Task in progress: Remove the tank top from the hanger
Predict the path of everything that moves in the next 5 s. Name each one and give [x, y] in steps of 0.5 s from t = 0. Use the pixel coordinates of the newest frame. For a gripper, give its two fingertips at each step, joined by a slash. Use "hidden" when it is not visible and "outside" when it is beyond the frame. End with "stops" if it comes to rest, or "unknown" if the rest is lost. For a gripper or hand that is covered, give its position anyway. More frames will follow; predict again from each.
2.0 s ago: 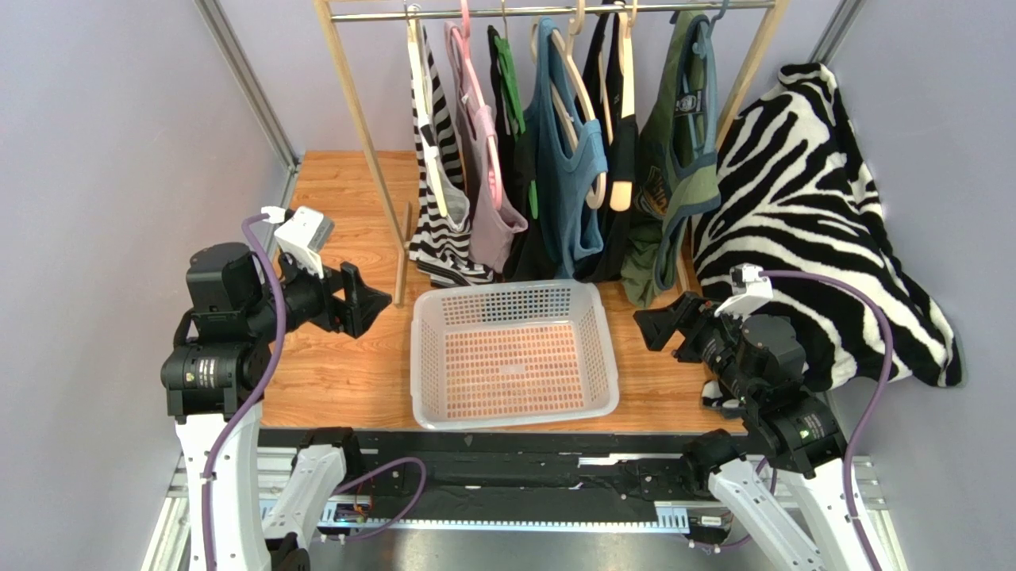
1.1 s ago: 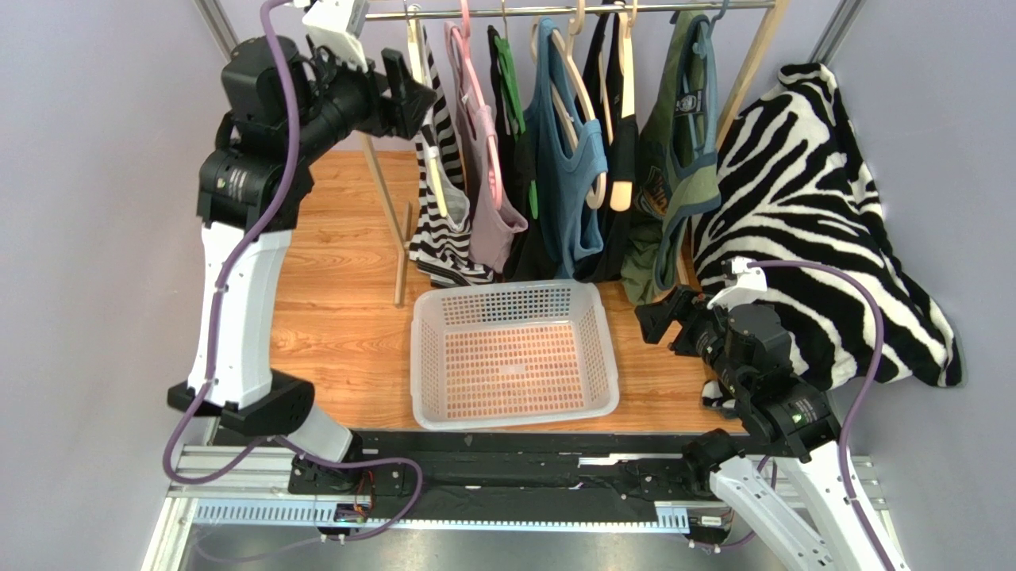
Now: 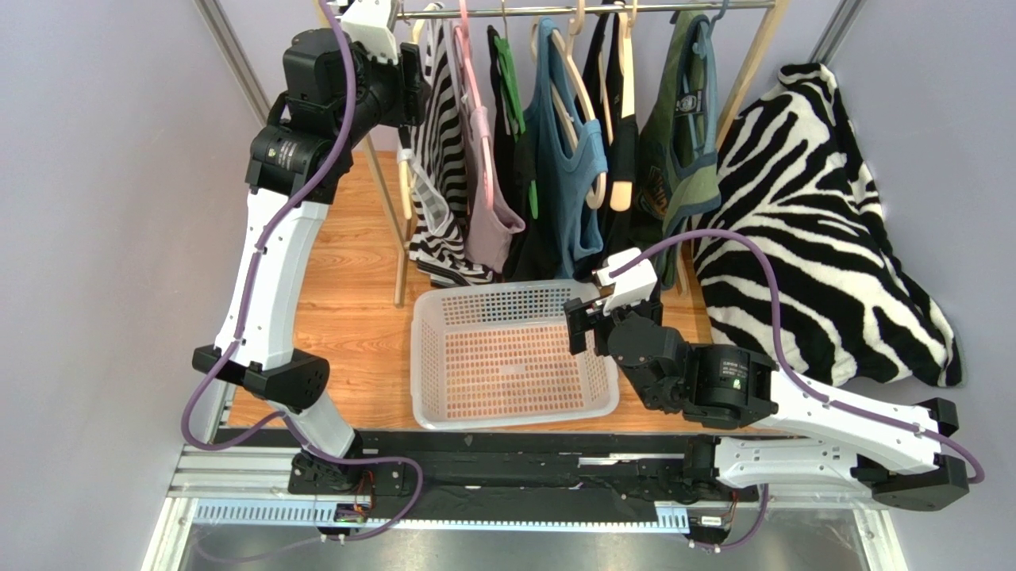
black-and-white striped tank top: [441, 181] [434, 181] [416, 178] [399, 233] [373, 192] [429, 251] [466, 314] [468, 339] stops
cream hanger with metal hook: [414, 108] [403, 103] [381, 117] [372, 201] [301, 138] [370, 169] [424, 238] [441, 270] [444, 275] [448, 278] [444, 284]
pink plastic hanger: [476, 105] [456, 105] [468, 108] [478, 111] stops
robot's left gripper: [397, 82]/[430, 87] [406, 82]/[414, 83] [376, 102]/[384, 104] [362, 193]/[369, 197] [270, 175]/[281, 183] [277, 219]/[286, 232] [378, 254]/[383, 265] [403, 281]/[406, 290] [405, 287]/[408, 296] [402, 288]/[405, 297] [394, 302]/[397, 312]
robot's right gripper: [566, 308]/[613, 295] [570, 302]/[612, 289] [579, 298]/[619, 286] [587, 292]/[627, 282] [586, 296]/[627, 286] [583, 302]/[624, 291] [587, 297]/[635, 281] [538, 276]/[589, 250] [532, 258]/[553, 248] [571, 246]/[571, 246] [599, 234]/[599, 234]

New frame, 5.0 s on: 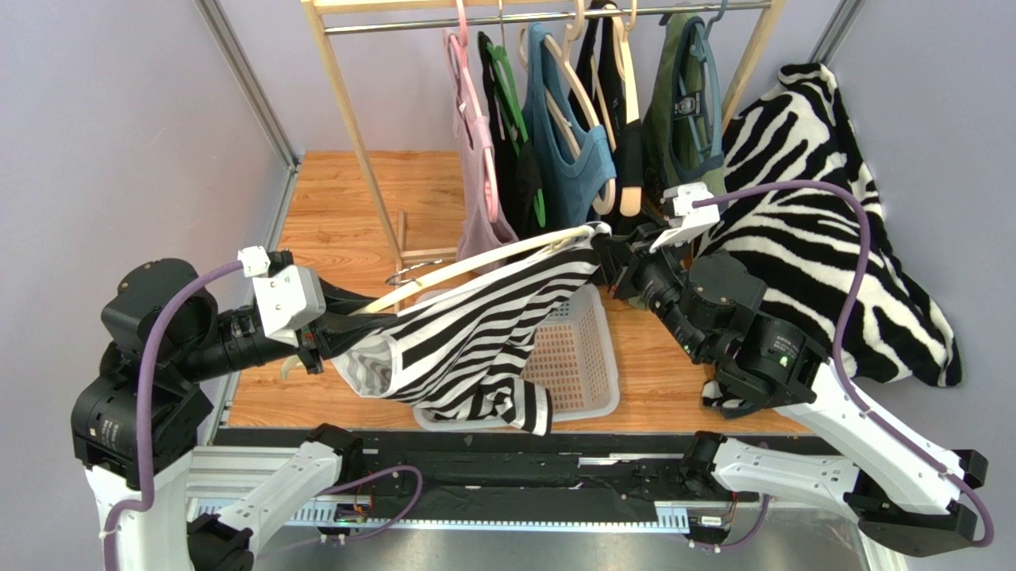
black-and-white striped tank top: [473, 339] [472, 344] [481, 346] [483, 347] [474, 368] stops
cream hanger with metal hook: [441, 285] [441, 285] [471, 248] [468, 200] [478, 186] [433, 232] [380, 299] [443, 299] [475, 309] [484, 331] [484, 336]
robot's left gripper: [393, 302]/[397, 312] [397, 295]/[400, 304] [398, 287]/[401, 297] [404, 284]/[406, 294] [431, 250]/[434, 257] [380, 281]/[385, 289] [336, 363]/[341, 373] [379, 340]/[382, 349] [413, 336]/[414, 345] [418, 349]/[418, 358] [422, 346]/[422, 355]
robot's right gripper: [596, 239]/[596, 239] [596, 258]/[596, 258] [612, 273]/[612, 273] [618, 278]/[619, 277] [526, 301]/[555, 283] [549, 281]/[582, 265] [537, 268]/[572, 248] [491, 353]/[509, 316] [511, 361]/[528, 314] [504, 350]/[515, 304] [507, 344]/[518, 304]

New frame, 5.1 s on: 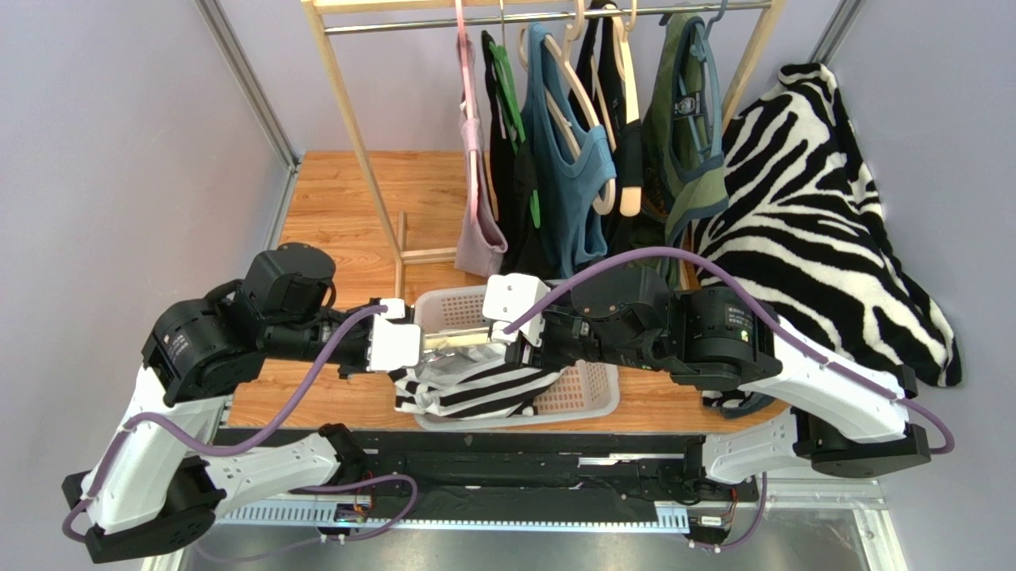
cream hanger with metal hook: [484, 335] [497, 332] [487, 319] [494, 327] [507, 330] [500, 331] [467, 303] [372, 254] [348, 190] [371, 160] [383, 112]
robot's left gripper: [420, 344]/[419, 353] [411, 327]/[411, 349] [386, 319]/[389, 343] [370, 283]/[384, 354] [410, 296]/[412, 359] [419, 322]/[419, 328] [366, 334]/[368, 342] [235, 318]/[243, 324] [284, 297]/[291, 300] [310, 221]/[317, 223] [338, 188]/[344, 190]
robot's right gripper: [507, 338]/[515, 312] [511, 343]/[512, 337] [556, 328]/[558, 323] [555, 337]/[556, 331] [566, 340]/[567, 335] [575, 346]/[579, 326] [642, 269]/[685, 220] [535, 278]/[575, 232] [464, 360]/[490, 309] [437, 380]/[464, 334] [406, 394]/[431, 350]

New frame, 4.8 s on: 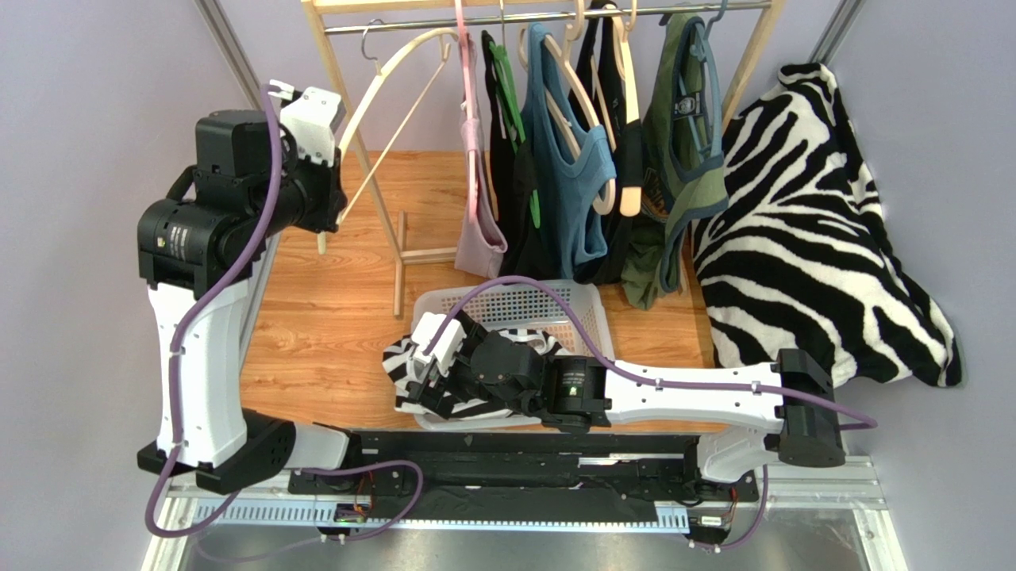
black-and-white striped tank top: [475, 373] [475, 373] [473, 373] [486, 367] [502, 363] [513, 360] [518, 361] [505, 372] stops
cream hanger with metal hook: [381, 119] [389, 95] [380, 92] [374, 95] [379, 95] [378, 99] [373, 102] [374, 106] [382, 106] [386, 111] [389, 111]
robot's left gripper: [337, 196]/[343, 198] [343, 164]/[350, 166] [339, 159]/[346, 161] [336, 161]/[342, 162] [343, 161]/[350, 162] [312, 159]/[366, 171] [263, 193]/[331, 221] [294, 191]/[354, 232] [337, 142]/[387, 187] [417, 88]/[473, 117] [441, 85]/[500, 109]
robot's right gripper: [412, 386]/[438, 341] [398, 403]/[419, 367] [440, 358]/[440, 358] [521, 316]/[521, 316] [586, 295]/[586, 295] [607, 291]/[609, 291] [575, 301]/[575, 301] [509, 364]/[522, 356] [508, 352]/[553, 332] [550, 309]/[596, 287] [557, 315]/[603, 292]

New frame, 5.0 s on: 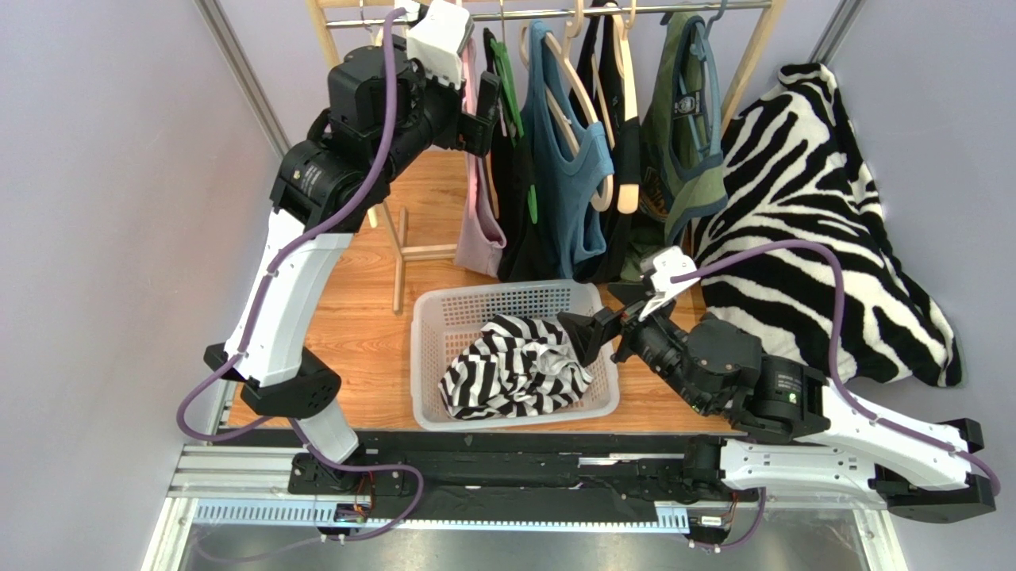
mauve pink tank top: [478, 181] [475, 171] [472, 168] [475, 165] [465, 158] [444, 156] [425, 181] [421, 205] [411, 242] [479, 320] [479, 330]
pink plastic hanger: [468, 108] [459, 108] [454, 105] [465, 102] [450, 97] [421, 94] [410, 110] [401, 144] [390, 175] [474, 252] [479, 259]
robot's left gripper: [440, 87]/[499, 110] [443, 120]/[475, 133] [444, 120]/[462, 128] [457, 123]/[460, 124] [438, 112]/[441, 113] [396, 104]/[401, 106] [394, 130]/[398, 132] [360, 187]/[364, 190] [287, 261]/[290, 266] [392, 277]/[393, 281] [402, 281]/[403, 286]
robot's right gripper: [559, 314]/[605, 291] [569, 313]/[614, 291] [575, 313]/[616, 293] [576, 312]/[618, 293] [576, 312]/[617, 294] [577, 312]/[615, 295] [579, 312]/[617, 296] [581, 307]/[619, 290] [613, 280]/[654, 263] [605, 278]/[644, 254] [547, 274]/[587, 247]

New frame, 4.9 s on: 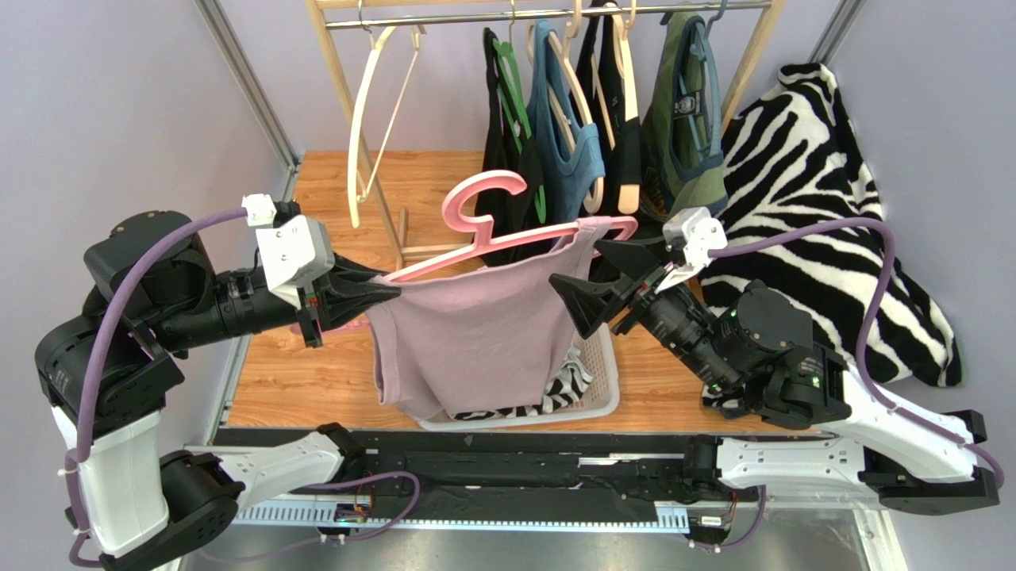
mauve pink tank top: [479, 330] [473, 333] [489, 325] [501, 328] [480, 322] [465, 342] [462, 362] [462, 371] [463, 362] [496, 322] [504, 325]
pink plastic hanger: [479, 259] [473, 265] [476, 268] [487, 268] [486, 229] [508, 233] [510, 281] [510, 312] [538, 310] [611, 275] [607, 280]
robot's left gripper: [402, 280]/[404, 285] [392, 291]/[393, 296] [393, 291]/[394, 296] [398, 291]/[399, 296] [392, 276]/[393, 281] [438, 249]/[440, 254] [449, 291]/[449, 295] [442, 313]/[441, 318] [444, 299]/[444, 311] [444, 240]/[449, 265] [485, 263]/[492, 306]
robot's right gripper: [551, 276]/[591, 248] [551, 256]/[560, 250] [619, 249]/[619, 249] [659, 266]/[659, 266] [626, 270]/[627, 270] [593, 279]/[616, 263] [585, 278]/[604, 252] [560, 321]/[566, 305] [573, 318]/[573, 318] [655, 292]/[655, 292] [646, 295]/[647, 295]

